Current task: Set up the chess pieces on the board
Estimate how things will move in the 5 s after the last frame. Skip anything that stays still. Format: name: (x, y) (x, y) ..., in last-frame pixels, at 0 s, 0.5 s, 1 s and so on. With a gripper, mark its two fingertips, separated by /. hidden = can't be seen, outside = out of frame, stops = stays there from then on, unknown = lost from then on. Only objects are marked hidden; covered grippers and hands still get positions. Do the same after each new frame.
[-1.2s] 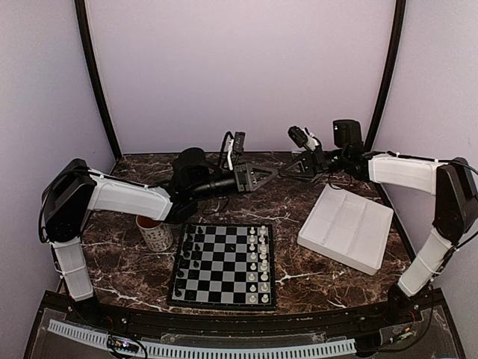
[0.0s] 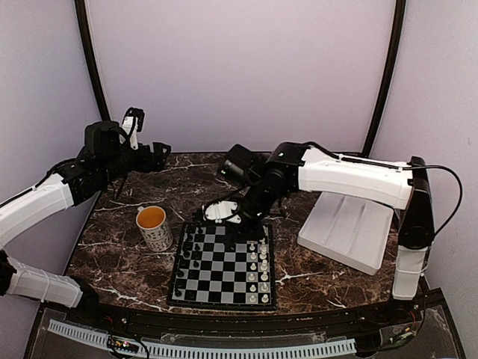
robot's right gripper: (228, 242)/(228, 241) (209, 281)/(208, 279) (200, 280)/(199, 278) (196, 282)/(195, 280) (194, 285)/(194, 283) (194, 287)/(193, 282) (194, 286)/(193, 283) (191, 285)/(190, 283) (190, 286)/(189, 282) (192, 286)/(190, 277) (213, 255)/(209, 236)

